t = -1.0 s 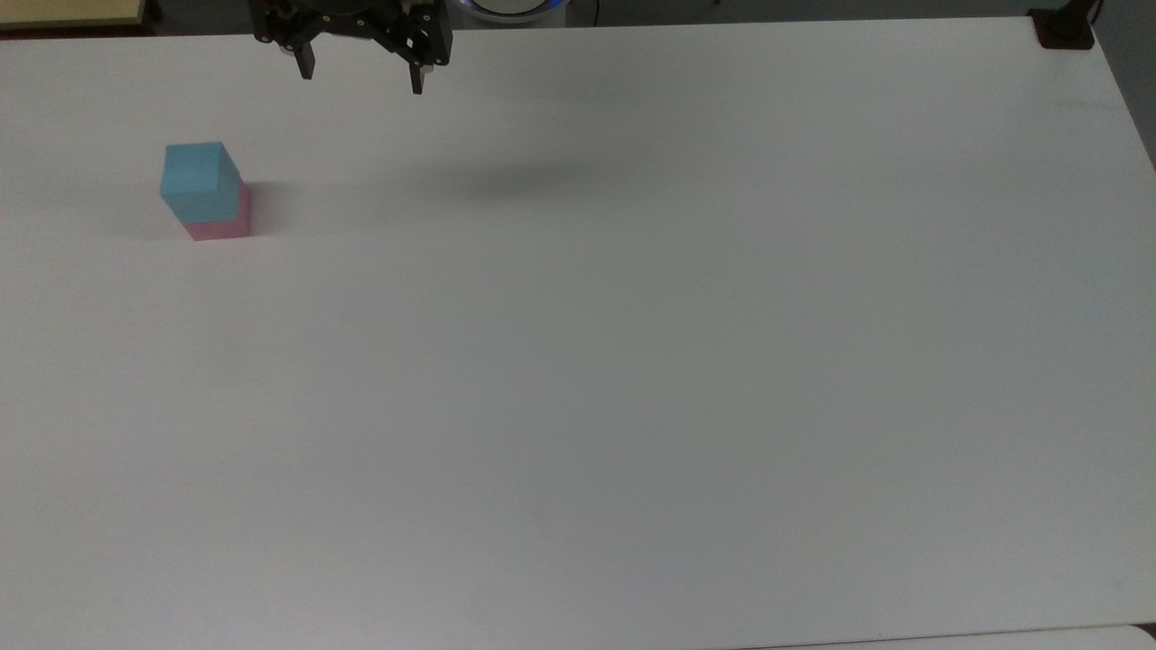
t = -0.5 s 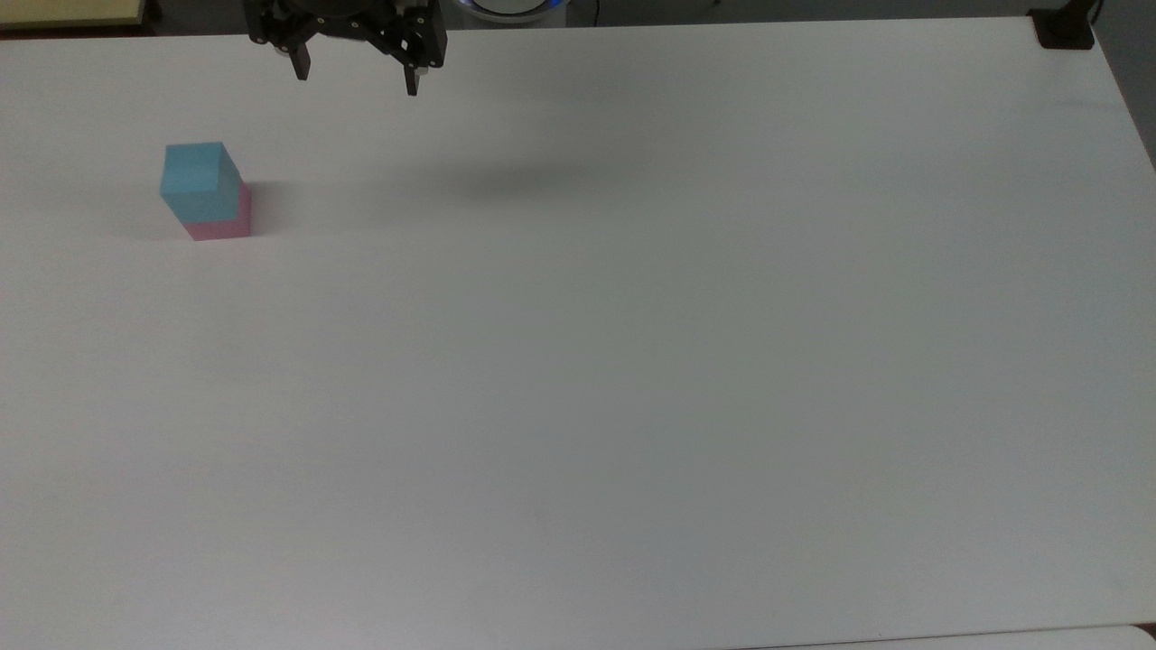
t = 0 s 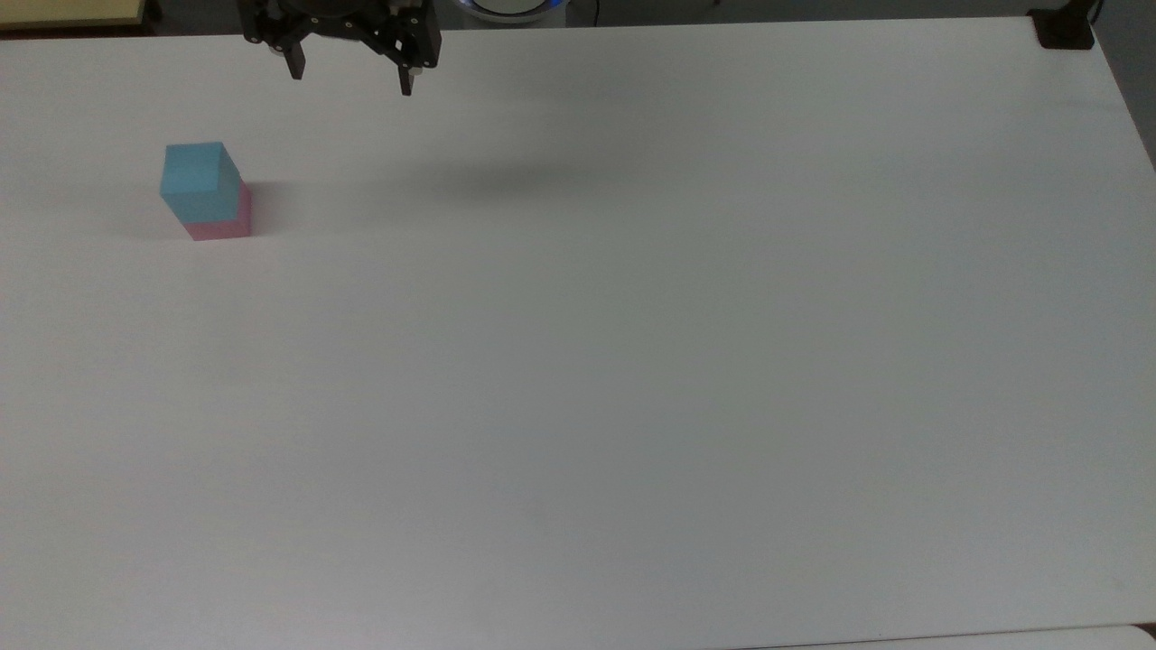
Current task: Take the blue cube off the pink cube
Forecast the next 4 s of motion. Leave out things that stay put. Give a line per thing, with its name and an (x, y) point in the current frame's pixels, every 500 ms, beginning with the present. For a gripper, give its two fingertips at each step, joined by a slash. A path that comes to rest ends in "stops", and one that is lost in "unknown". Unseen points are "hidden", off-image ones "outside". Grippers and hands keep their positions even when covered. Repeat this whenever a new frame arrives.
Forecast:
blue cube: (200, 182) (200, 182) (200, 182) (200, 182) (200, 182) (205, 181) (264, 193) (437, 256) (517, 280)
black two-finger gripper: (296, 78)/(406, 94) (232, 91)/(341, 98) (161, 123)/(262, 127) (150, 158)/(244, 161) (151, 172)/(243, 175) (162, 174)/(248, 178) (228, 190)/(296, 198) (404, 250)/(470, 260) (486, 273)/(551, 278)

